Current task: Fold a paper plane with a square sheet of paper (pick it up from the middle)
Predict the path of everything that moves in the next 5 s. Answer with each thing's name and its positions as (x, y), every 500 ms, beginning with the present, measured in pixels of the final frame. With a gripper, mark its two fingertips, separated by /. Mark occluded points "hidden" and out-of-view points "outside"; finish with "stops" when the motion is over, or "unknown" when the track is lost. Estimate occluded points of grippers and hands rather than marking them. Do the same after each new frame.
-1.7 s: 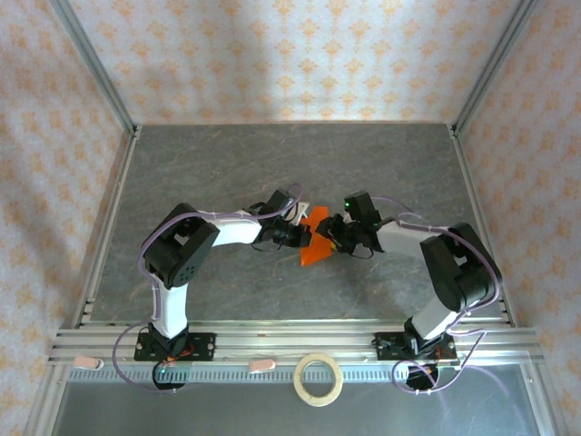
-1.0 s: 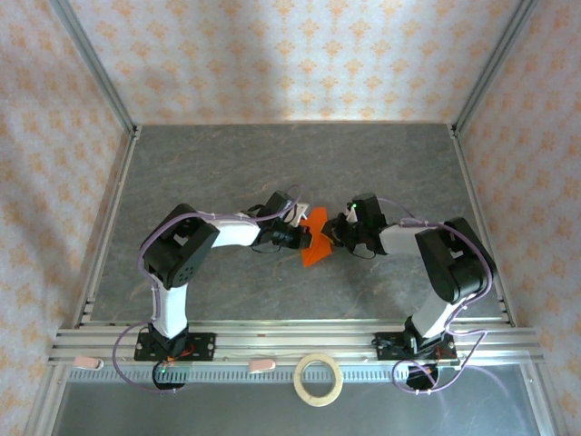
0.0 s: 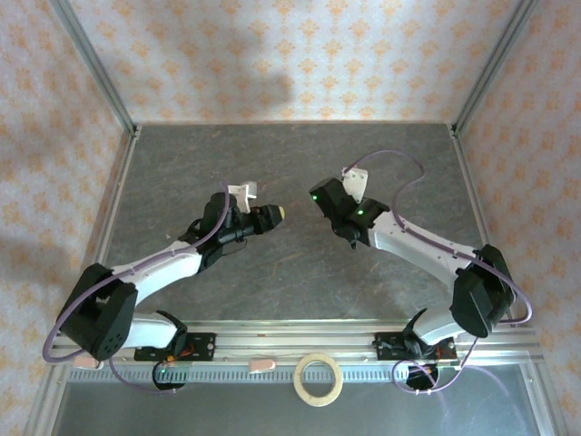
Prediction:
orange paper: hidden hidden (317, 223) (317, 232) stops
robot's left gripper: (273, 213)/(282, 211) (232, 207)/(242, 202) (211, 213)/(220, 207) (237, 219)/(243, 215) (273, 227)/(280, 224) (283, 233)/(291, 229) (295, 241)/(303, 237) (299, 241)/(307, 238) stops
robot's right gripper: (348, 199)/(348, 199) (352, 207)/(352, 207) (308, 228)/(315, 227) (314, 203)/(324, 204) (322, 227)/(322, 227) (323, 233)/(323, 233) stops

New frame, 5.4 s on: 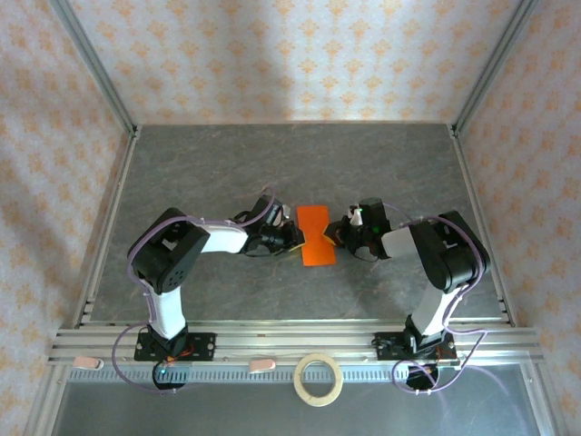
orange paper: (316, 235) (316, 235) (314, 231) (310, 227) stops
robot's left gripper: (302, 243)/(305, 242) (305, 245)/(307, 244) (307, 237)/(308, 237) (304, 233)/(304, 233) (304, 233)/(305, 233) (304, 234)/(304, 234) (304, 234)/(304, 233) (304, 234)/(304, 233) (304, 234)/(304, 234) (286, 229)/(298, 221) (267, 225)/(277, 216)
robot's right gripper: (323, 234)/(323, 235) (322, 234)/(323, 235) (322, 227)/(328, 233) (317, 241)/(327, 239) (305, 259)/(319, 249) (303, 256)/(317, 244) (306, 252)/(316, 245) (308, 249)/(313, 245) (310, 247)/(311, 246) (302, 253)/(302, 253) (297, 247)/(297, 247)

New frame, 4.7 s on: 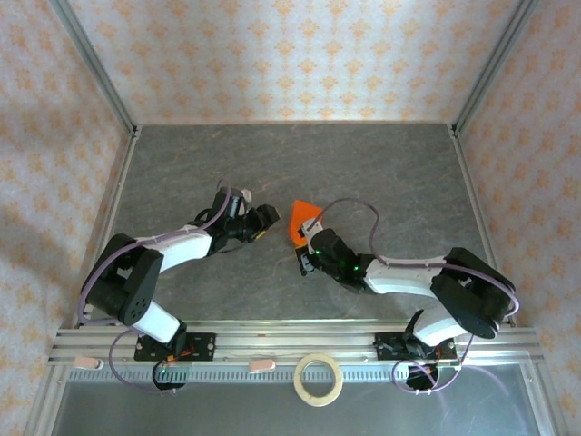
orange paper: (308, 226) (305, 232) (301, 246) stops
robot's left gripper: (267, 227)/(279, 217) (269, 223)/(276, 218) (294, 212)/(296, 210) (297, 230)/(298, 230) stops
robot's right gripper: (298, 249)/(298, 249) (295, 249)/(295, 249) (295, 266)/(295, 266) (295, 264)/(295, 264) (302, 257)/(302, 257) (304, 255)/(304, 255) (304, 260)/(304, 260) (307, 259)/(307, 259) stops

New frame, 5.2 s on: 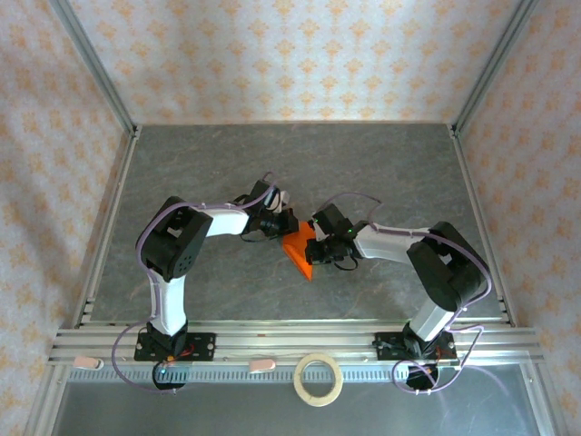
robot's left gripper: (297, 230)/(298, 229) (295, 223)/(300, 221) (288, 227)/(288, 227) (297, 244)/(297, 244) (290, 252)/(291, 252) (296, 242)/(296, 242) (295, 253)/(295, 253) stops
robot's right gripper: (308, 258)/(308, 258) (308, 257)/(308, 257) (306, 256)/(306, 256) (306, 256)/(306, 256) (306, 256)/(306, 256) (306, 256)/(306, 256) (302, 255)/(307, 255) (300, 251)/(303, 252) (298, 267)/(298, 267) (306, 277)/(306, 277) (298, 271)/(298, 271)

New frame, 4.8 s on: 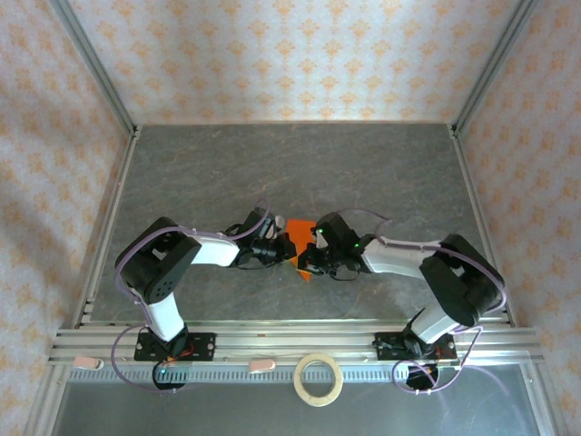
robot's left gripper: (296, 254)/(296, 254) (296, 254)/(296, 254) (296, 254)/(296, 254) (296, 254)/(296, 254) (295, 253)/(295, 253) (295, 246)/(296, 246) (296, 252)/(296, 252) (283, 243)/(284, 243) (283, 236)/(283, 235) (295, 253)/(295, 253) (295, 253)/(295, 253)
robot's right gripper: (298, 268)/(298, 268) (308, 281)/(308, 281) (302, 271)/(302, 271) (311, 284)/(311, 284) (298, 262)/(298, 262) (301, 267)/(301, 267) (301, 267)/(301, 267) (301, 267)/(301, 267) (301, 267)/(301, 267) (302, 267)/(302, 267) (299, 274)/(299, 274)

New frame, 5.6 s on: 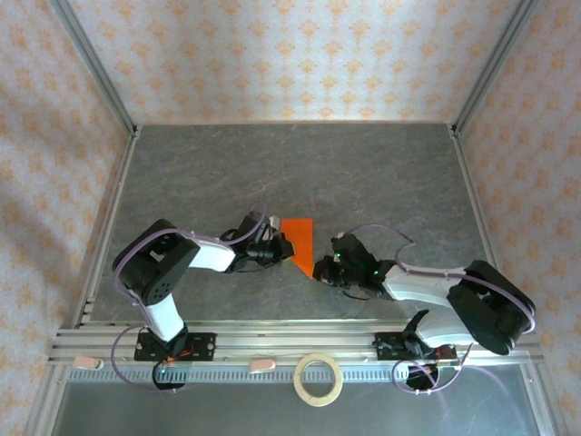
robot's left gripper: (294, 252)/(294, 252) (291, 252)/(291, 251) (287, 238)/(290, 236) (270, 234)/(279, 227) (277, 238)/(285, 233) (280, 239)/(288, 234) (284, 238)/(288, 236) (283, 232)/(283, 231) (286, 230)/(290, 226) stops
robot's right gripper: (313, 272)/(314, 273) (317, 252)/(323, 253) (306, 250)/(314, 252) (307, 250)/(315, 252) (315, 239)/(322, 242) (321, 235)/(328, 238) (325, 233)/(332, 236) (328, 238)/(335, 240) (309, 261)/(316, 256) (302, 259)/(308, 254) (303, 257)/(308, 253)

